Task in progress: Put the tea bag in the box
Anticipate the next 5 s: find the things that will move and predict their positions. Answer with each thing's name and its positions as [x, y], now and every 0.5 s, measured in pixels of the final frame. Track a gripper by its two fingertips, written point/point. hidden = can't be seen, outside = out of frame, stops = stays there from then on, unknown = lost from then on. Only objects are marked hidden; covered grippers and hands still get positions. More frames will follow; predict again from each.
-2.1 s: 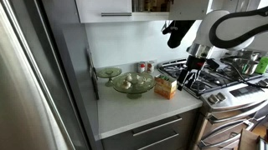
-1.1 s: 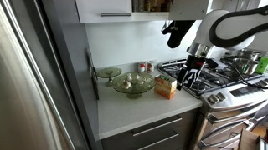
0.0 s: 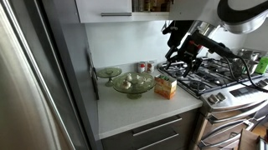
gripper: [183, 77]/[167, 70] [175, 65]/[160, 55] [167, 45]/[154, 30] [166, 44]/[153, 30] [155, 27]/[147, 11] [153, 24]/[146, 9] [157, 26]/[152, 13] [158, 21]/[155, 8] [153, 20]/[150, 8] [151, 20]/[149, 8] [149, 18]/[148, 12]

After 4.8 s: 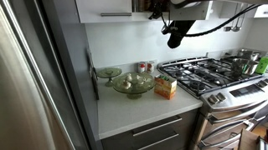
dark tea bag packet: hidden hidden [152, 10] [153, 9] [154, 14] [154, 31] [154, 42] [153, 56] [158, 75] [159, 75] [163, 75]
gripper: [150, 19]/[148, 10] [150, 15]/[149, 12] [151, 12]/[151, 12] [155, 9]/[155, 9] [158, 15]/[158, 15] [157, 36]/[157, 35] [158, 42]/[157, 42] [155, 59]/[154, 58] [162, 75]/[161, 75] [163, 74]/[162, 74] [172, 69]/[171, 69]

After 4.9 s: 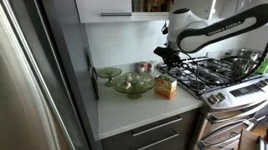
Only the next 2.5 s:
dark tea bag packet: [162, 74] [165, 77] [165, 79] stops
gripper: [169, 70]/[169, 70] [175, 71]/[175, 71] [173, 74]/[172, 74] [172, 78]/[172, 78] [172, 80]/[171, 79] [177, 75]/[169, 73]

